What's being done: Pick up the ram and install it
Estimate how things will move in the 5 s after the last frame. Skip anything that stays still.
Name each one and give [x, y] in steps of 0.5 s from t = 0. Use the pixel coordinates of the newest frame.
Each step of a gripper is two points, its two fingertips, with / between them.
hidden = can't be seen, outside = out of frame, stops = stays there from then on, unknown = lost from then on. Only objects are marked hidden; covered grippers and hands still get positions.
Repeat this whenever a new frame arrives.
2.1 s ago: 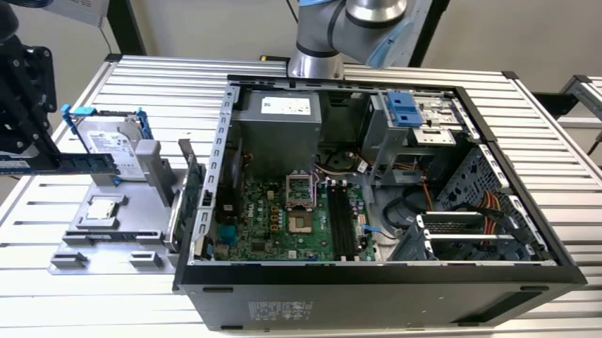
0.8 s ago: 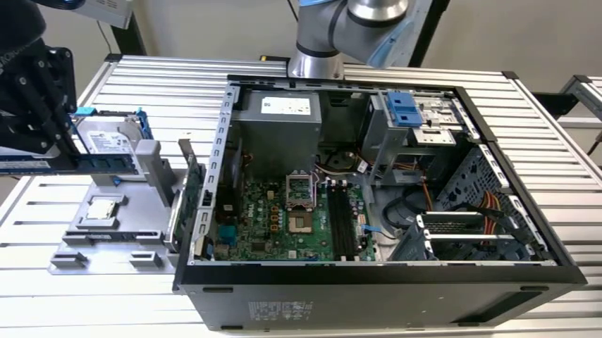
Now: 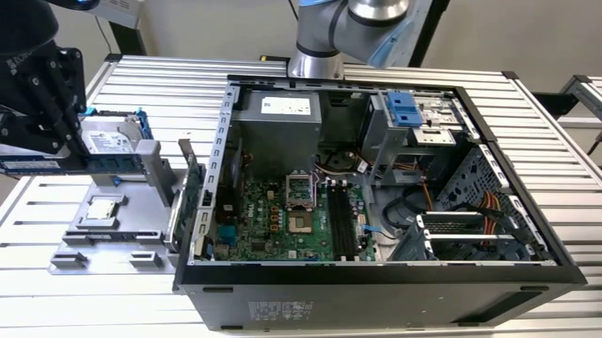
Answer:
blue RAM stick: [71, 164] [76, 164] [83, 164] [90, 164] [97, 164] [103, 164] [110, 164] [115, 164] [120, 164] [126, 165] [132, 165]
gripper: [80, 162]/[80, 162] [87, 163]/[87, 163] [94, 163]/[94, 163] [101, 163]/[101, 163] [108, 163]/[108, 163] [114, 163]/[114, 163] [120, 163]/[120, 163] [126, 163]/[126, 163] [131, 163]/[131, 163] [137, 163]/[137, 163] [143, 163]/[143, 163]

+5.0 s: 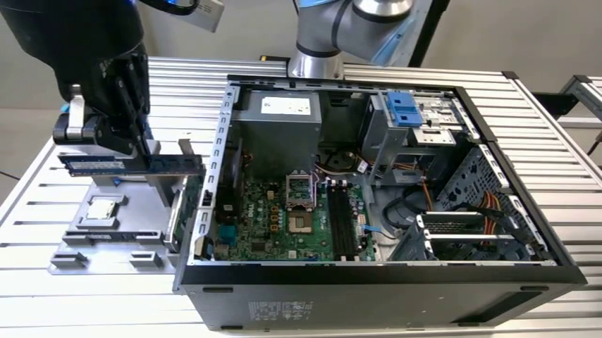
blue RAM stick: [132, 165] [138, 165] [144, 165] [149, 165] [154, 165] [159, 165] [164, 165] [168, 165] [172, 165] [176, 165] [180, 165]
gripper: [143, 163]/[143, 163] [148, 163]/[148, 163] [154, 163]/[154, 163] [160, 163]/[160, 163] [165, 164]/[165, 164] [170, 164]/[170, 164] [174, 164]/[174, 164] [179, 164]/[179, 164] [183, 164]/[183, 164] [187, 164]/[187, 164] [191, 164]/[191, 164]

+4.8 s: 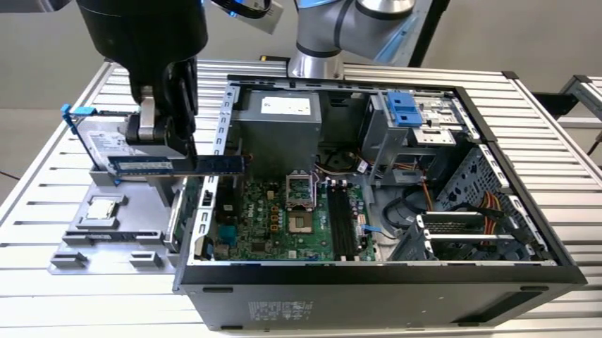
blue RAM stick: [179, 165] [183, 165] [187, 165] [192, 165] [197, 165] [202, 165] [207, 165] [213, 165] [219, 165] [225, 165] [230, 165]
gripper: [189, 164]/[189, 164] [193, 164]/[193, 164] [197, 164]/[197, 164] [202, 164]/[202, 164] [207, 164]/[207, 164] [213, 164]/[213, 164] [218, 164]/[218, 164] [224, 164]/[224, 164] [229, 164]/[229, 164] [234, 164]/[234, 164] [239, 164]/[239, 164]

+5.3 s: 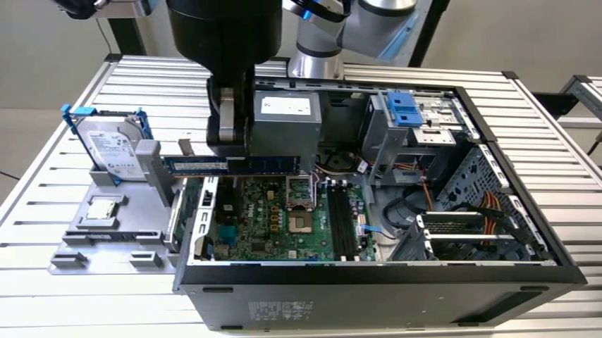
blue RAM stick: [232, 165] [237, 165] [242, 165] [245, 165] [251, 166] [256, 166] [259, 166] [263, 166] [268, 166] [273, 166] [278, 166]
gripper: [242, 164]/[242, 164] [246, 165]/[246, 165] [251, 165]/[251, 165] [255, 165]/[255, 165] [260, 165]/[260, 165] [264, 165]/[264, 165] [268, 165]/[268, 165] [272, 165]/[272, 165] [276, 165]/[276, 165] [281, 165]/[281, 165] [286, 165]/[286, 165]

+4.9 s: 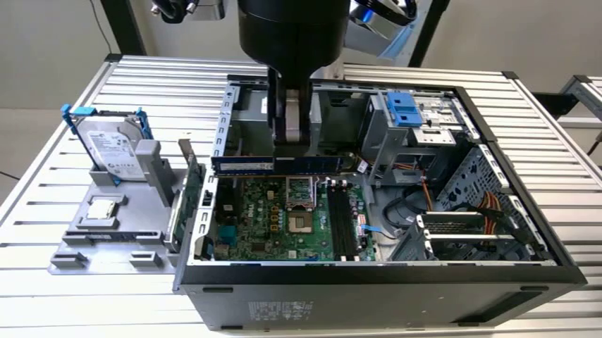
blue RAM stick: [277, 166] [281, 166] [286, 166] [291, 166] [296, 166] [301, 166] [306, 166] [310, 166] [314, 166] [318, 166] [322, 166]
gripper: [285, 165]/[285, 165] [290, 165]/[290, 165] [295, 165]/[295, 165] [300, 165]/[300, 165] [304, 165]/[304, 165] [309, 165]/[309, 165] [313, 165]/[313, 165] [317, 165]/[317, 165] [321, 165]/[321, 165] [325, 165]/[325, 165] [329, 165]/[329, 165]

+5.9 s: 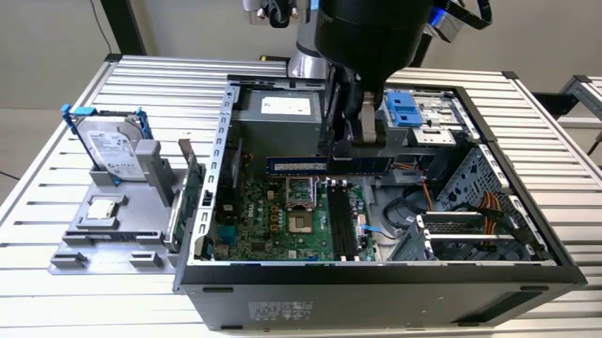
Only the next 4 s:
blue RAM stick: [329, 166] [331, 166] [332, 166] [333, 166] [336, 166] [343, 165] [350, 165] [358, 164] [365, 163]
gripper: [335, 165]/[335, 165] [338, 165]/[338, 165] [338, 165]/[338, 165] [338, 165]/[338, 165] [341, 165]/[341, 165] [346, 165]/[346, 165] [352, 165]/[352, 165] [358, 165]/[358, 165] [364, 163]/[364, 163]

